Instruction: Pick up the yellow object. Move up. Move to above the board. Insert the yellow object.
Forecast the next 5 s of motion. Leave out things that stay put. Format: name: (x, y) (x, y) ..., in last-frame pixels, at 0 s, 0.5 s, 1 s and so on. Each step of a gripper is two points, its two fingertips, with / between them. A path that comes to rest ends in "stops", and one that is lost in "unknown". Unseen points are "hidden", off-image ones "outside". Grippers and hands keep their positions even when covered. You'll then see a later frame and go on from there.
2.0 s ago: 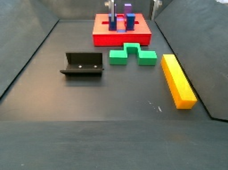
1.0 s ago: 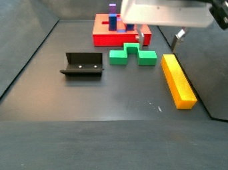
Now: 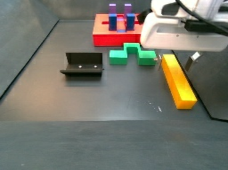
gripper: (157, 68)/(185, 70) (160, 71)/(188, 72) (161, 72)/(189, 73) (159, 74)/(187, 75) (158, 75)/(186, 76) (158, 76)/(186, 76) (158, 76)/(186, 77) (159, 77)/(186, 77) (166, 77)/(179, 77) stops

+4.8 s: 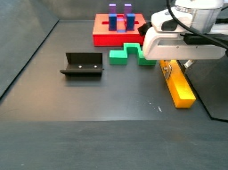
yellow bar: (176, 80) (177, 74) (185, 52) (204, 7) hidden hidden hidden hidden hidden hidden (122, 4)
gripper: (167, 76)/(179, 76) (164, 75)/(177, 75) (169, 59)/(183, 59) (191, 5)/(209, 6) outside outside outside outside outside outside (116, 0)/(125, 0)

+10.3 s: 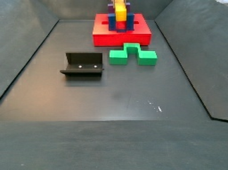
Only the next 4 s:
yellow bar: (120, 10) (121, 13) (121, 16) (121, 19) stops
gripper: (114, 7)/(123, 6) (116, 10)/(124, 9) (116, 14)/(124, 14) (116, 17)/(124, 17) stops

